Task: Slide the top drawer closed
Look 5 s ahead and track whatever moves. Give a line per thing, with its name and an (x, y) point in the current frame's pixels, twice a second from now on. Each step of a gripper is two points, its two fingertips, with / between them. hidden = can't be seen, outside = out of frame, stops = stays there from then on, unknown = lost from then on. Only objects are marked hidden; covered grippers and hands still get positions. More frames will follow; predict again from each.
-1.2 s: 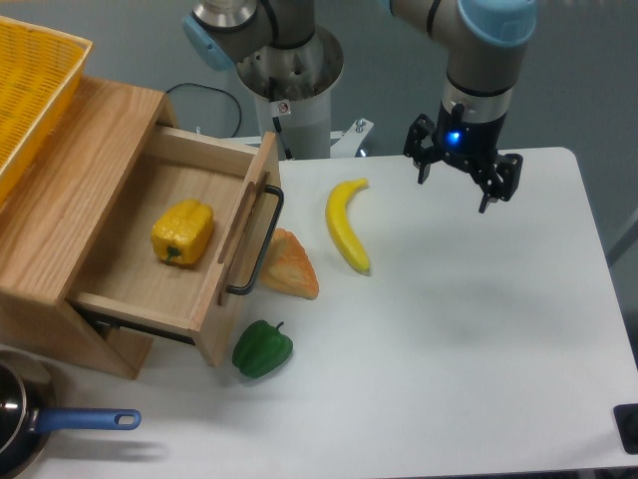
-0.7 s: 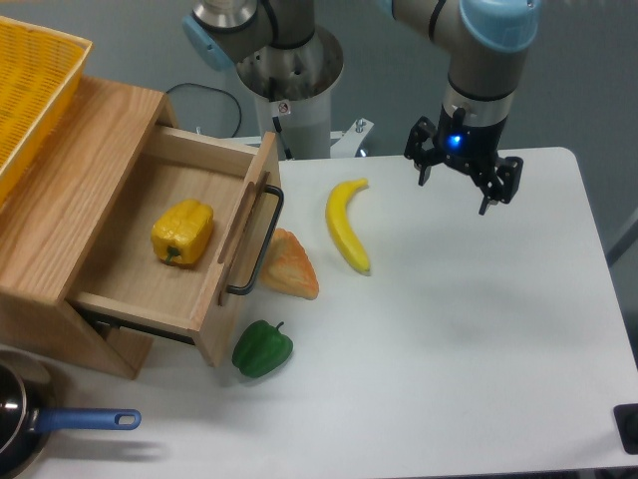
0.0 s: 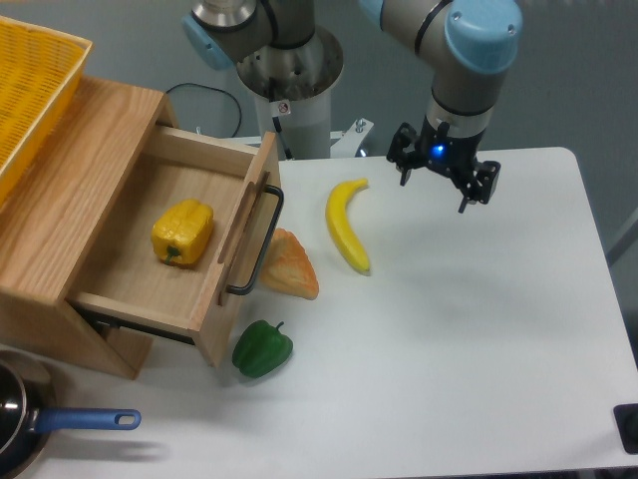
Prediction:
wooden top drawer with black handle: (183, 239) (183, 239) (183, 239) (182, 239) (178, 238) (174, 237) (162, 234) (142, 229) (121, 223) (99, 217) (83, 213)
yellow bell pepper: (182, 232) (182, 232) (182, 232) (181, 231) (177, 231) (173, 230) (163, 227) (146, 223) (128, 218) (110, 214) hidden
gripper: (460, 206)/(407, 181) (414, 215)/(396, 208) (372, 222)/(369, 221) (333, 233)/(329, 231) (296, 236)/(292, 235) (277, 236)/(273, 234) (263, 236)/(259, 234) (241, 236)/(237, 234) (214, 233)/(210, 231) (196, 230)/(192, 228) (175, 229)/(171, 226)

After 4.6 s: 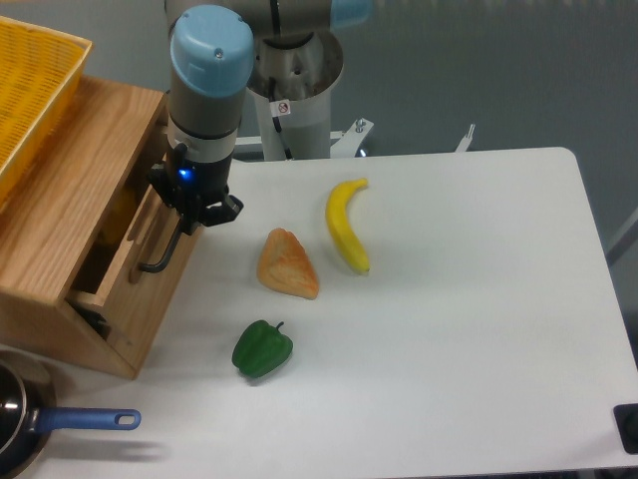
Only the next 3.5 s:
wooden top drawer with black handle: (97, 217) (81, 213) (67, 209) (62, 208) stops
gripper: (192, 230)/(188, 228) (175, 229)/(170, 227) (159, 231)/(155, 228) (156, 233)/(150, 230) (212, 257)/(192, 247) (338, 295)/(280, 277) (427, 283)/(370, 262) (513, 256)/(461, 229)

